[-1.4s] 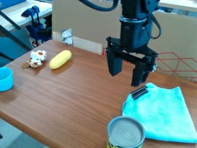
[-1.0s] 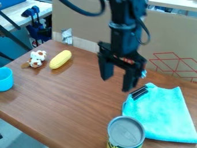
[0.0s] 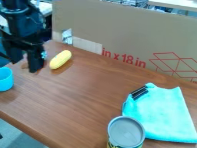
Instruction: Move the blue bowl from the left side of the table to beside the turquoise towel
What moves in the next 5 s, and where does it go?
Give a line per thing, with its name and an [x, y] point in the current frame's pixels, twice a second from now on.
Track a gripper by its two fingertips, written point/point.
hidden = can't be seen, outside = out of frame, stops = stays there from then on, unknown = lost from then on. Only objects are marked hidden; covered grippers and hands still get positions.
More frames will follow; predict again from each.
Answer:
blue bowl: [3, 79] [3, 79] [3, 79] [3, 79] [3, 79] [3, 79] [5, 83] [17, 72] [71, 63] [116, 79] [123, 85]
black robot gripper: [16, 62]/[34, 72] [0, 65]/[10, 75] [0, 68]/[3, 78] [0, 70]/[2, 79] [0, 70]/[10, 78] [3, 77]/[18, 83] [8, 80]/[15, 83] [22, 67]/[24, 70] [75, 62]/[77, 64] [120, 81]/[122, 83] [125, 94]/[127, 96]

